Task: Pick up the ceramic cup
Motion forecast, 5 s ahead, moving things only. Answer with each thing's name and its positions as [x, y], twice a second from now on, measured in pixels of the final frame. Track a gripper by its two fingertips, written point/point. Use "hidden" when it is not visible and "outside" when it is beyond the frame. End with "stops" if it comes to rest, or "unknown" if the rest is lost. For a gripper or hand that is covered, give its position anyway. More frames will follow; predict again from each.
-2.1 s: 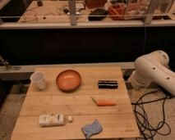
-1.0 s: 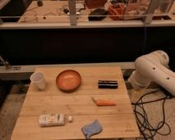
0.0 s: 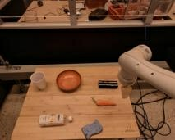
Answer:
robot's right gripper: [124, 97]/[118, 78] [116, 94]/[109, 75] [111, 90]/[102, 72] [98, 85]/[88, 68] [91, 83]/[80, 67] [85, 81]/[73, 66] [80, 79]/[67, 65] [76, 77]/[62, 64] [74, 76]/[59, 63] [71, 75]/[56, 63] [67, 75]/[51, 63]

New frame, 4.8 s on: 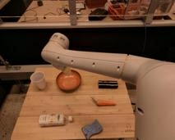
robot's right gripper: [69, 75]/[53, 63] [66, 74]/[49, 63] [64, 74]/[46, 64] [61, 74]/[42, 65] [59, 75]/[41, 67] [59, 77]/[40, 69] [57, 79]/[39, 72] [57, 81]/[38, 74] [56, 81]/[38, 75] [56, 82]/[37, 77] [55, 82]/[37, 77]

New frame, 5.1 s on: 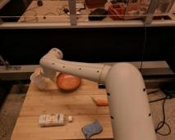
white cup: [39, 81] [39, 81] [39, 81] [39, 81] [39, 81] [39, 81] [39, 81] [38, 79] [37, 77] [36, 75] [37, 74]
robot's right gripper: [55, 82]/[37, 77] [55, 81]/[37, 77] [55, 82]/[37, 78] [54, 82]/[36, 79] [54, 82]/[36, 79] [52, 83]/[36, 80] [47, 83]/[40, 82] [44, 81]/[43, 81] [46, 78]/[44, 77] [46, 75]/[44, 75] [46, 75]/[45, 75]

